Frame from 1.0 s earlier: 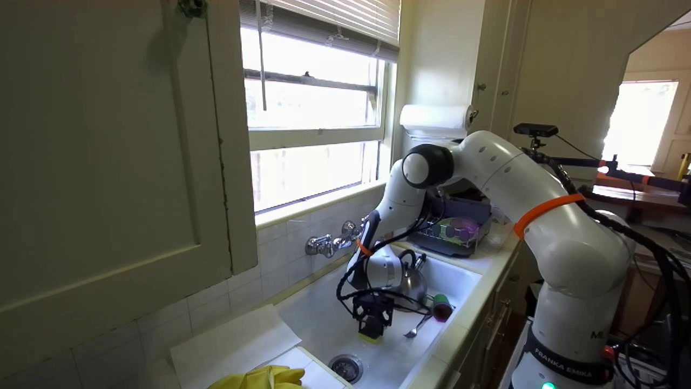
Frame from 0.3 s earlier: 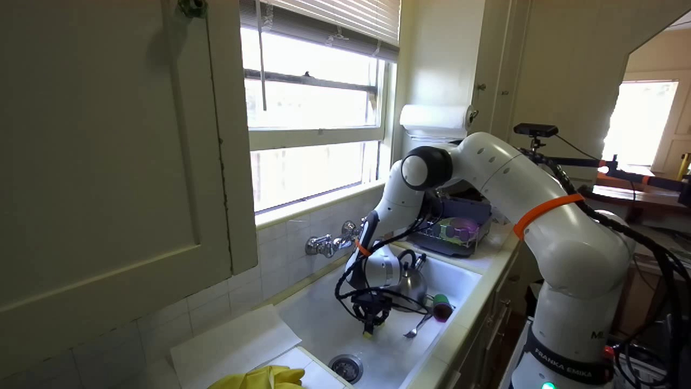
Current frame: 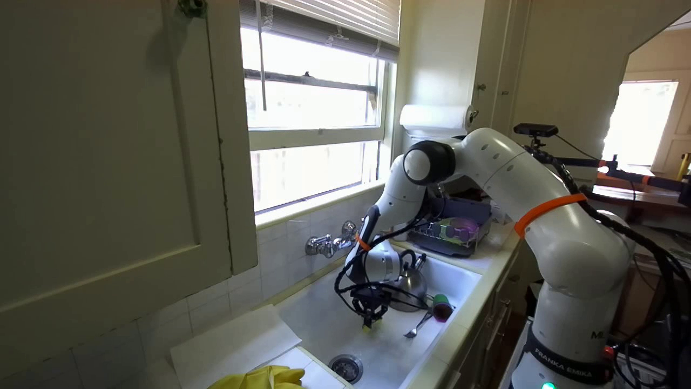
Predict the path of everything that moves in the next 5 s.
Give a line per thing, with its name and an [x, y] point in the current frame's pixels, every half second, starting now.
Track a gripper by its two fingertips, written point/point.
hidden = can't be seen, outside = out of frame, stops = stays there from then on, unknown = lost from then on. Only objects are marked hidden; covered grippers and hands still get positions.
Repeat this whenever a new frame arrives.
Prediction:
gripper: [369, 327]/[365, 326] [369, 318]/[365, 317] [370, 318]/[366, 318] [370, 318]/[366, 317] [371, 318]/[367, 318] [375, 319]/[363, 316] [382, 318]/[358, 313] [385, 319]/[362, 314] [383, 321]/[361, 316] [378, 324]/[356, 319] [376, 327]/[357, 323]

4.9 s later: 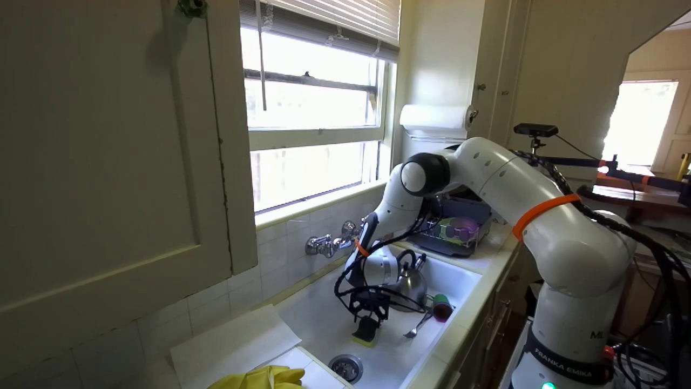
yellow and dark green sponge: [367, 331] [365, 327] [363, 323] [365, 314] [368, 314] [369, 315] [370, 319] [366, 322] stops
gripper: [377, 326]/[356, 322] [372, 327]/[362, 325] [366, 323]/[363, 322] [367, 313]/[364, 312] [371, 313]/[368, 312] [373, 314]/[369, 313] [376, 314]/[367, 312] [383, 311]/[361, 306] [385, 309]/[362, 306] [389, 300]/[367, 302] [390, 290]/[370, 294]

